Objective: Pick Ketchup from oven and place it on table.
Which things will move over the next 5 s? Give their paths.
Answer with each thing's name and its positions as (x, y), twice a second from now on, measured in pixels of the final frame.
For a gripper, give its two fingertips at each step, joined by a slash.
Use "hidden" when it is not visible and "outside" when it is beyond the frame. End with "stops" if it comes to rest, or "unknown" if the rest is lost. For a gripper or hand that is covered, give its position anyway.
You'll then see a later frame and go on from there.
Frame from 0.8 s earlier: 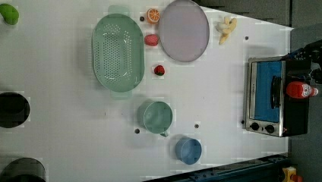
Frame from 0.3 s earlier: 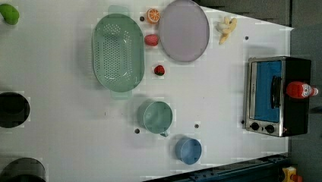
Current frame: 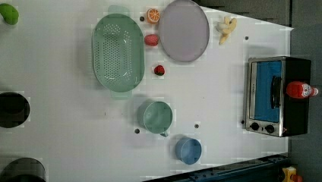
red ketchup bottle: (301, 90) (301, 90) (301, 90) (301, 90) (304, 90) hidden (299, 56) (275, 70) (247, 82) (225, 87) (211, 90)
black robot gripper: outside (317, 87)/(319, 108) (313, 84)/(313, 105) (306, 81)/(306, 103) (303, 81)/(303, 101) outside (280, 54)/(301, 75) (258, 69)/(277, 87) (236, 78)/(252, 94) (221, 78)/(234, 94) (227, 77)/(240, 95)

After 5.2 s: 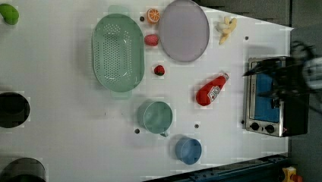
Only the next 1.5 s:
black robot gripper: (243, 75)/(257, 95) (286, 63)/(298, 87) (300, 62)/(311, 86) (290, 63)/(303, 86)

